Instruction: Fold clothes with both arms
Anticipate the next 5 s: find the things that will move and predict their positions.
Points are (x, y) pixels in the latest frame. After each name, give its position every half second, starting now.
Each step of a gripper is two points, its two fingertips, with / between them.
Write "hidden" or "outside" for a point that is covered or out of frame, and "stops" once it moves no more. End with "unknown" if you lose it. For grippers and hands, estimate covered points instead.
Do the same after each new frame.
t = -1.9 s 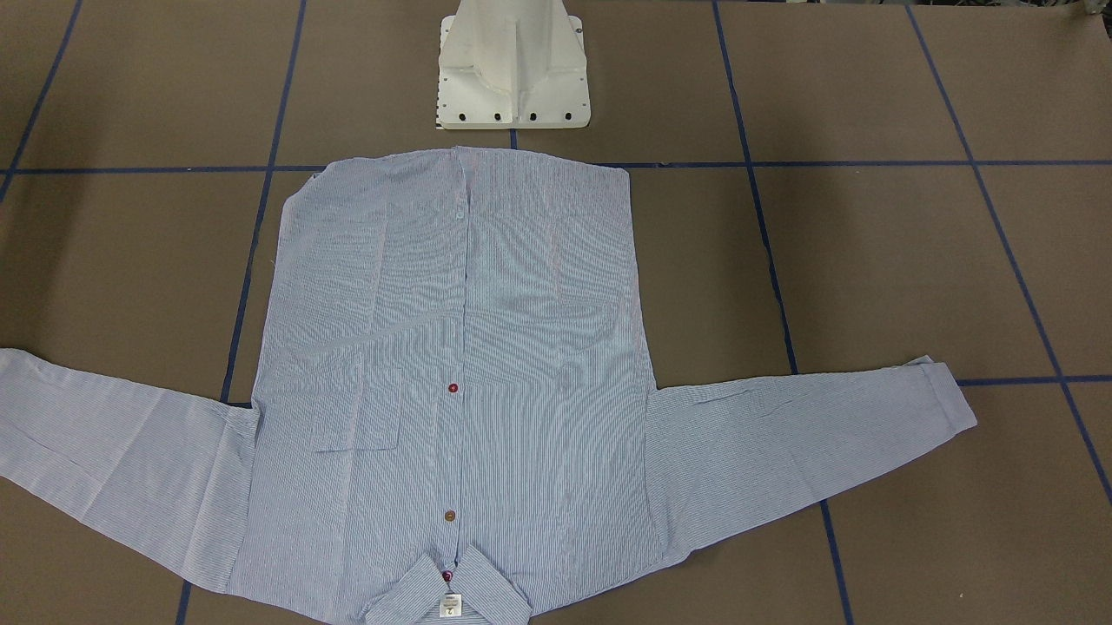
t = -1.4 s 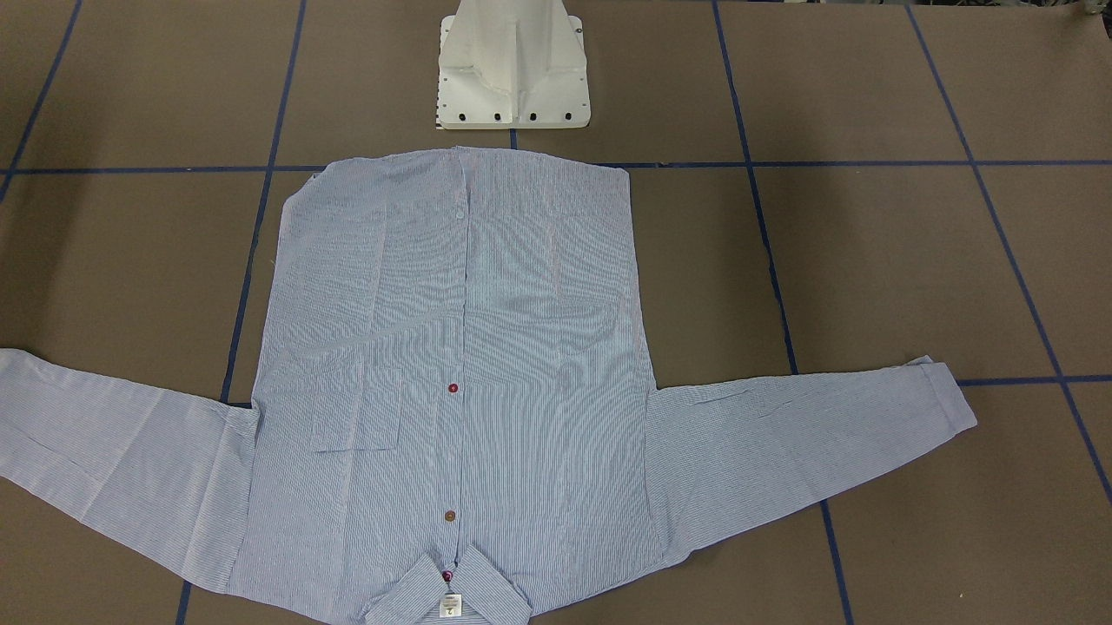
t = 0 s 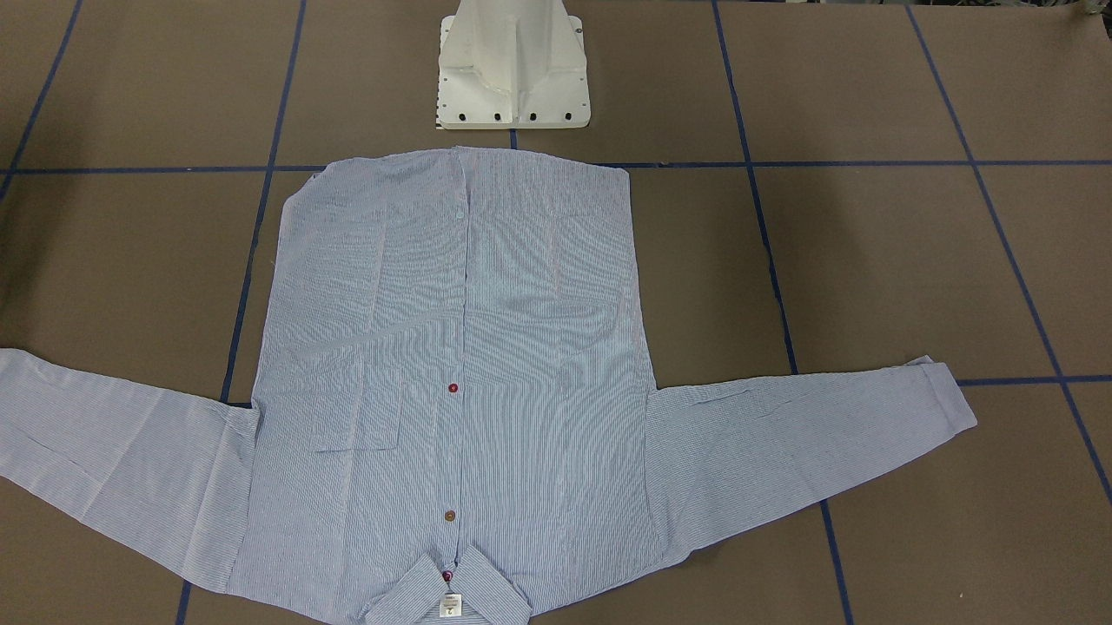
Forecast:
light blue striped shirt: (460, 406) (460, 406) (460, 406) (460, 406) (460, 406) (460, 406) (460, 406) (464, 406) (473, 406) (494, 404) (503, 402)
robot's right gripper: outside outside outside outside outside outside outside outside (146, 360)/(143, 361) (323, 375)/(320, 377) (439, 401)/(437, 403)

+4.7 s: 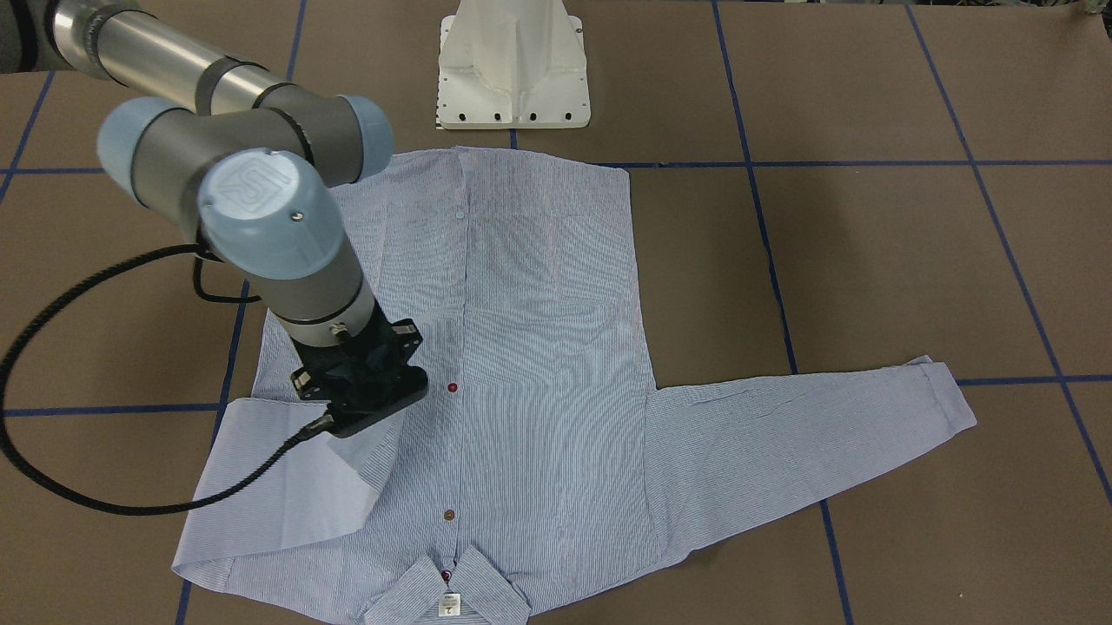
robot's right gripper: (378, 390)/(375, 391) (462, 400)/(460, 401) (494, 391)/(492, 392) (528, 395)/(515, 402) (591, 380)/(529, 409) (553, 400)/(487, 420) (532, 432)/(468, 439) (545, 439)/(484, 444) (578, 422)/(517, 429) (638, 398)/(576, 412) (671, 380)/(607, 395)

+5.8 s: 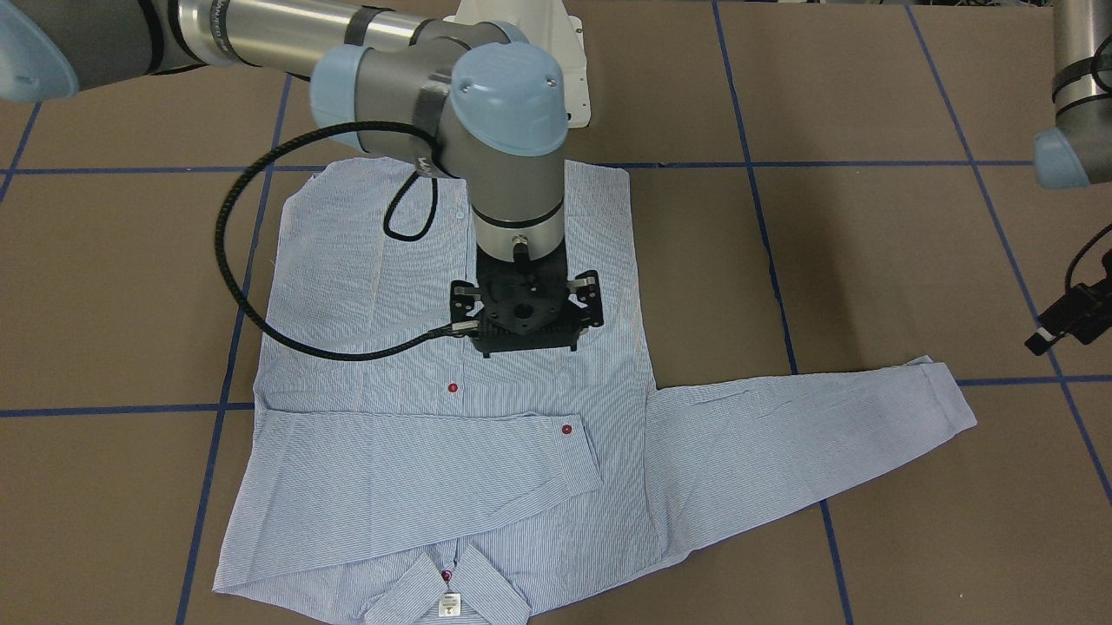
light blue striped shirt: (507, 401) (507, 401) (507, 401) (507, 401) (507, 401) (507, 401) (504, 401) (491, 399) (478, 398) (463, 396) (452, 394)
robot's left gripper: (1082, 341)/(1037, 349) (1000, 354)/(963, 364) (971, 370)/(938, 378) (953, 375)/(927, 381) (949, 376)/(930, 381) (942, 377)/(931, 380) (926, 373)/(926, 373) (882, 385)/(881, 385) (759, 390)/(759, 390) (590, 384)/(589, 384) (526, 373)/(525, 373)
robot's right gripper: (574, 347)/(496, 353) (492, 335)/(411, 344) (486, 335)/(405, 344) (486, 337)/(406, 345) (488, 334)/(409, 343) (488, 334)/(409, 343) (476, 337)/(397, 346) (376, 330)/(295, 340) (255, 315)/(171, 324) (186, 310)/(98, 320) (179, 310)/(91, 321)

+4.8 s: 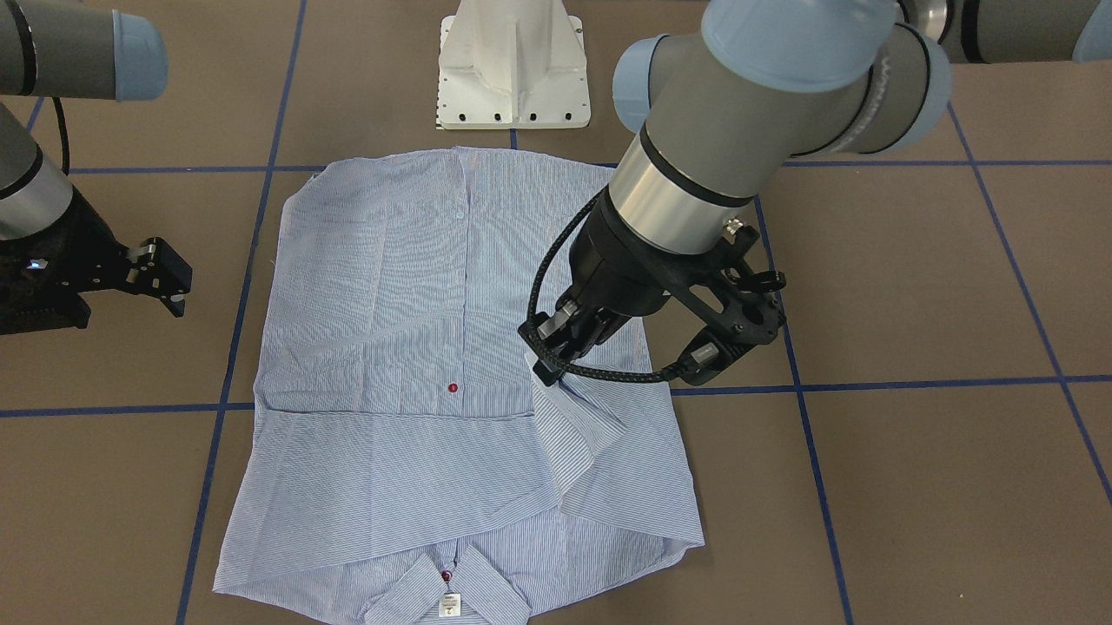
robot's left gripper: (546, 377)/(546, 377) (494, 364)/(493, 365) (450, 354)/(449, 354) (400, 333)/(399, 333) (364, 308)/(362, 309) (365, 290)/(310, 289) (453, 319)/(392, 324) (592, 283)/(532, 282) (659, 273)/(600, 271) (668, 273)/(609, 273) (671, 276)/(611, 275)
robot's right gripper: (180, 310)/(91, 321) (179, 311)/(90, 321) (177, 313)/(89, 323) (176, 315)/(88, 323) (175, 315)/(87, 323) (178, 313)/(91, 322) (185, 284)/(104, 288) (259, 231)/(191, 232) (302, 208)/(244, 205) (334, 185)/(279, 179) (348, 173)/(294, 167)

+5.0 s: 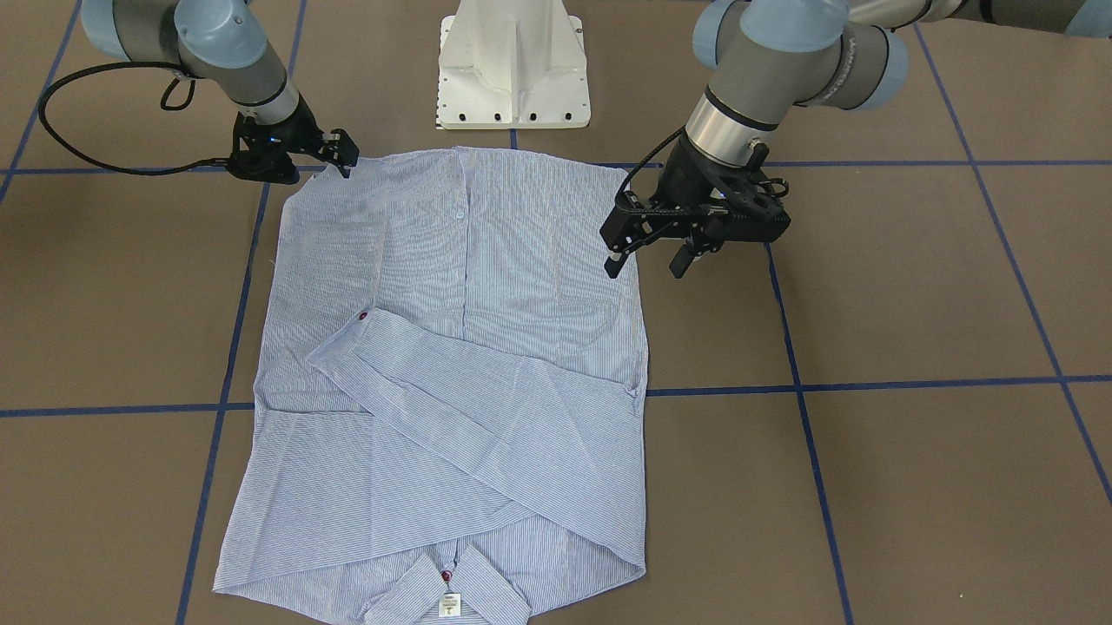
robot's left gripper: (671, 276)/(611, 275) (672, 277)/(612, 276) (674, 278)/(615, 278) (674, 258)/(617, 259) (638, 197)/(590, 203) (636, 180)/(593, 190) (634, 176)/(595, 186) (630, 180)/(602, 187) (622, 180)/(610, 184) (617, 181)/(616, 181) (620, 169)/(619, 169)
robot's right gripper: (347, 174)/(293, 168) (344, 172)/(303, 168) (330, 170)/(329, 170) (332, 165)/(332, 165) (332, 164)/(332, 164) (335, 159)/(335, 159) (336, 160)/(335, 160) (334, 160)/(334, 160) (334, 160)/(334, 160) (333, 160)/(333, 160) (336, 152)/(336, 152)

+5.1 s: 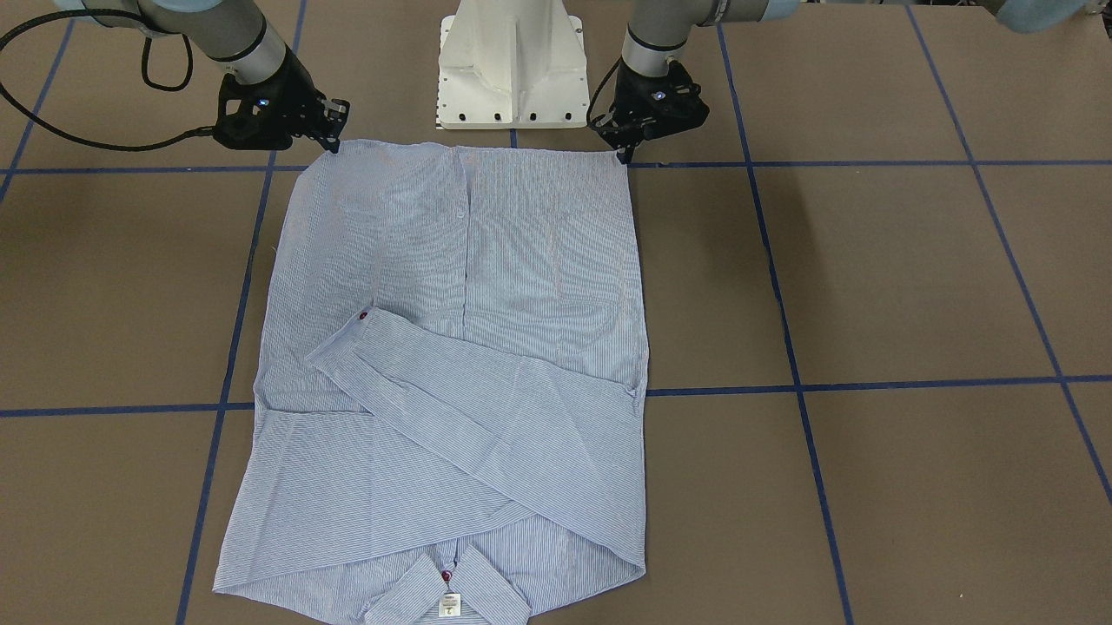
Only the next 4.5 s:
light blue striped shirt: (445, 385) (469, 327) (492, 274) (493, 289) (494, 306) (495, 332) (497, 350) (498, 356) stops
robot's left gripper: (622, 161)/(622, 161) (634, 101)/(633, 101) (636, 29)/(635, 29) (631, 67)/(630, 67) (663, 173)/(662, 173) (681, 252)/(681, 253) (706, 291)/(705, 291) (729, 334)/(728, 334) (710, 364)/(709, 364) (711, 375)/(710, 375)
robot's right gripper: (337, 147)/(336, 147) (347, 96)/(347, 96) (352, 46)/(351, 46) (345, 107)/(345, 107) (353, 180)/(353, 180) (338, 250)/(338, 250) (314, 306)/(314, 306) (307, 342)/(307, 342) (323, 371)/(323, 370) (319, 387)/(319, 387)

